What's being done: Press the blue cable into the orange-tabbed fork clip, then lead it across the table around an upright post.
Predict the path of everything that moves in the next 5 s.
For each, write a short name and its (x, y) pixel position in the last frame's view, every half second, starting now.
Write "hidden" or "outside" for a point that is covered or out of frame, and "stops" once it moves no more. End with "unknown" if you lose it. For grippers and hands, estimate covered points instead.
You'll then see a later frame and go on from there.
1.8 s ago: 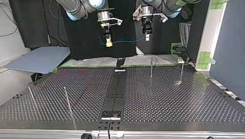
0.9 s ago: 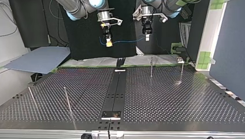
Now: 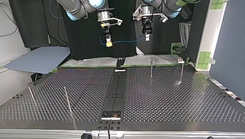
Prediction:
robot's right gripper: (110, 44) (110, 44) (110, 44) (110, 44) (110, 44) (110, 44) (110, 44) (110, 44) (110, 44) (110, 44) (113, 38)

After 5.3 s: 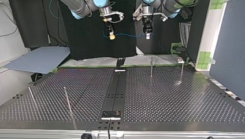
thin blue cable: (132, 36) (130, 36) (130, 40) (131, 40) (133, 41) (134, 44) (135, 48) (135, 52) (136, 54) (137, 55) (139, 56)
robot's left gripper: (148, 39) (152, 37) (147, 42) (147, 43) (148, 42) (150, 43) (151, 48) (156, 52) (155, 56) (157, 58) (162, 60)
robot's right gripper: (112, 37) (107, 38) (110, 43) (111, 41) (115, 42) (117, 47) (118, 52) (115, 55) (116, 56) (119, 58) (120, 58)

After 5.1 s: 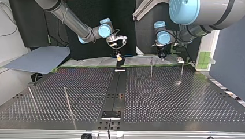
thin blue cable: (140, 56) (140, 56) (140, 56) (140, 56) (139, 56) (139, 57) (138, 60) stops
robot's left gripper: (163, 61) (163, 62) (163, 62) (163, 62) (162, 60) (162, 62) (163, 65) (162, 68) (161, 68) (162, 61) (160, 58)
robot's right gripper: (120, 58) (119, 58) (119, 59) (120, 59) (120, 59) (118, 60) (117, 63) (114, 64) stops

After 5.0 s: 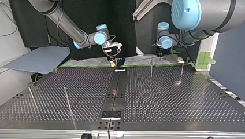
robot's left gripper: (160, 58) (159, 56) (155, 54) (155, 55) (154, 57) (154, 56) (154, 55) (153, 55) (153, 55) (153, 55) (148, 53)

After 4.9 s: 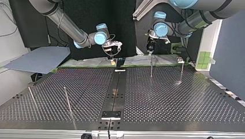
robot's left gripper: (149, 54) (146, 54) (147, 58) (145, 59) (143, 61) (143, 63) stops

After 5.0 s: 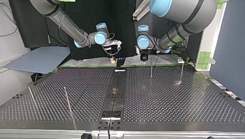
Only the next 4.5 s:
thin blue cable: (135, 61) (134, 63) (130, 66) (128, 72) (126, 76) (124, 80) (122, 85) (118, 91) (113, 96) (105, 98)
robot's left gripper: (145, 64) (143, 64) (139, 66) (136, 70) (135, 73) (135, 77) (133, 82) (129, 87) (124, 91) (121, 95)
robot's right gripper: (113, 60) (112, 62) (110, 66) (108, 70) (105, 75) (102, 79) (99, 83) (96, 87) (86, 93) (72, 97)

